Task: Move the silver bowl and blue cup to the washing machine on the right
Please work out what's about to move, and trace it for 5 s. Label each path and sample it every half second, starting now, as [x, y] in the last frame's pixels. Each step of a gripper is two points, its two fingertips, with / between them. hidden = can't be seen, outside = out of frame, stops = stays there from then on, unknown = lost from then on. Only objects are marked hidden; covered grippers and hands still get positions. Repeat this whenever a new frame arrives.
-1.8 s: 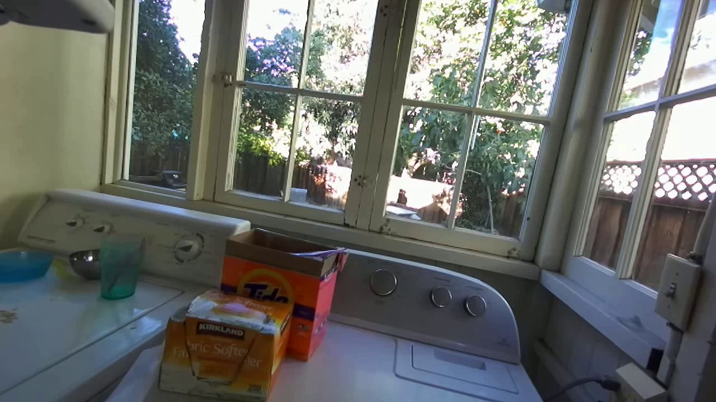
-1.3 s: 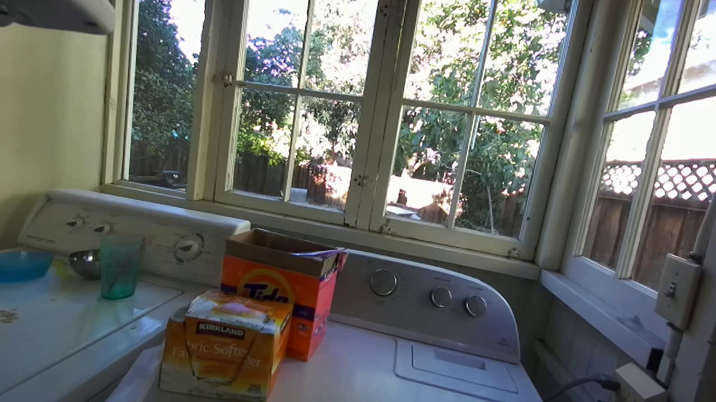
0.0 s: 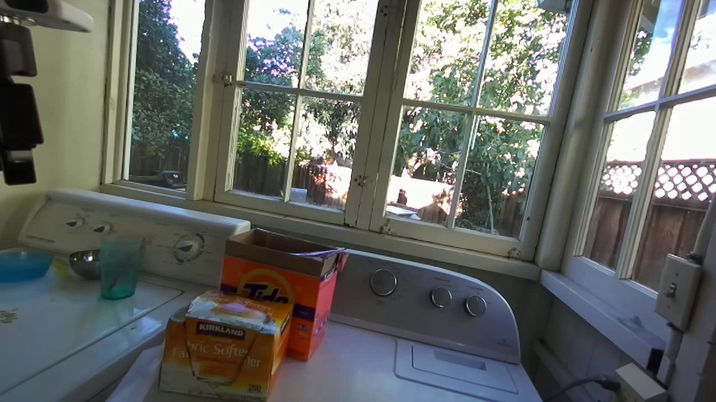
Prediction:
gripper: [20, 183]/outside [8, 217]/outside [38, 225]/[1, 203] [56, 225]/[13, 205] [66, 233]/[18, 216] [67, 245]/[25, 228] [77, 248]/[29, 239] [83, 249]/[33, 246] [83, 250]/[34, 248] [79, 264]/[29, 266] [75, 267]/[39, 270]

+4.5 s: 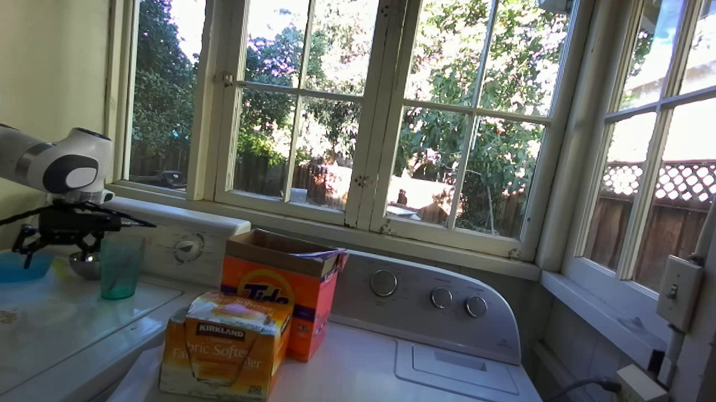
silver bowl: [91, 264] [91, 264] [95, 262] [99, 257] [114, 217] [139, 180] [130, 188] [101, 213] [117, 248] [112, 279] [106, 310]
gripper: [78, 265]/[28, 267] [74, 267]/[40, 270] [67, 268]/[62, 269] [78, 257]/[76, 257] [88, 213]/[86, 213] [115, 176]/[113, 176] [104, 183]/[102, 183] [76, 205]/[74, 206] [98, 243]/[97, 243] [84, 293]/[83, 293] [81, 302]/[80, 302]

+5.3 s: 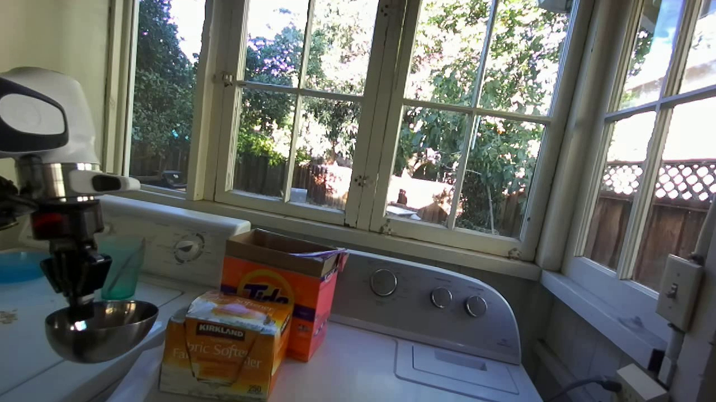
silver bowl: [102, 331] [111, 348] [126, 367] [169, 392] [188, 401] hidden [330, 400] [338, 400] [352, 401] [364, 397] [373, 390]
gripper: [84, 318]/[83, 318] [67, 336]/[66, 335] [105, 355]/[104, 355] [146, 397]/[144, 397] outside outside outside outside outside [357, 394]/[355, 393] [351, 372]/[350, 371]

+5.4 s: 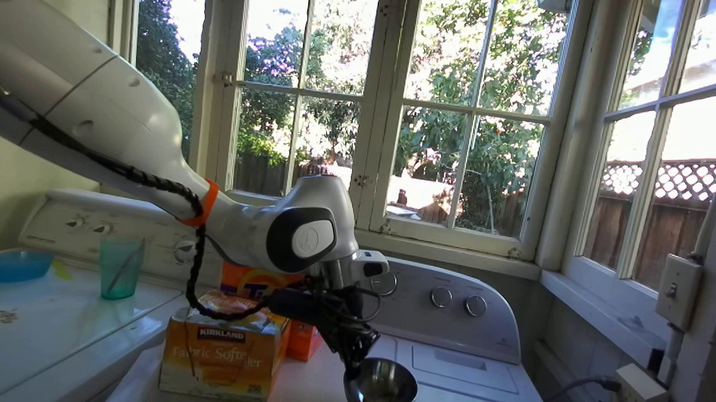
silver bowl: [380, 385] [383, 390] [387, 395] stops
gripper: [355, 376]/[354, 376] [364, 391]/[362, 390] [378, 395]/[355, 385] [395, 331]/[354, 323] [331, 274]/[297, 266] [293, 263]/[257, 259] [256, 223]/[222, 220] [182, 202]/[142, 198] [149, 210]/[102, 208] [146, 213]/[99, 212] [110, 224]/[58, 223]

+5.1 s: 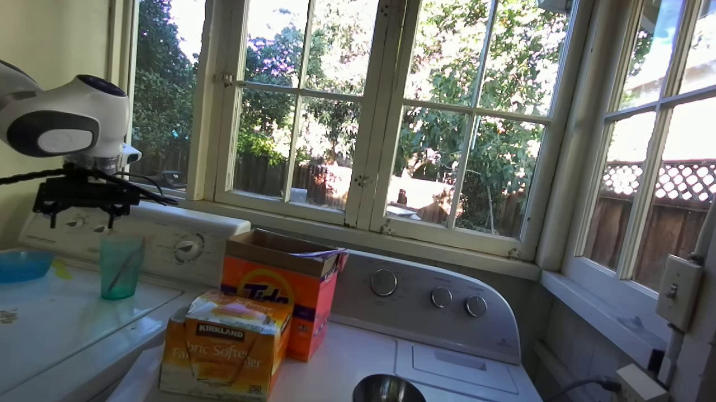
translucent blue-green cup: [121, 267] [121, 267] [121, 267] [123, 263] [135, 246] [172, 185] [209, 124] [207, 113] [254, 203] [278, 246] [297, 281]
gripper: [108, 227]/[55, 226] [118, 237]/[68, 242] [113, 249]/[78, 254] [103, 255]/[97, 256] [118, 238]/[115, 238] [168, 164]/[165, 165] [192, 117]/[189, 119] [185, 112]/[183, 114] [235, 186]/[232, 188] [251, 255]/[248, 255] [292, 269]/[289, 268]

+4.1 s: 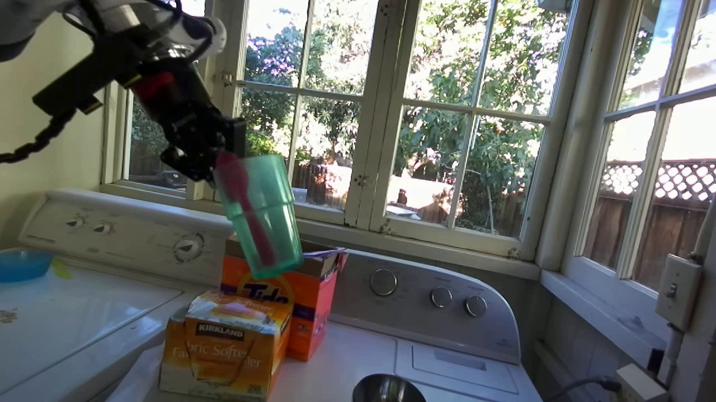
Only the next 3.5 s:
translucent blue-green cup: [261, 216] [280, 251] [300, 286] [302, 336] [300, 371] [308, 370] [317, 370] [321, 370]
gripper: [240, 200]/[236, 201] [255, 258]/[252, 257] [293, 272]/[291, 271] [281, 300]/[278, 299] [302, 347]/[299, 345] [316, 335]/[314, 334] [313, 339]/[310, 338] [312, 344]/[305, 341]

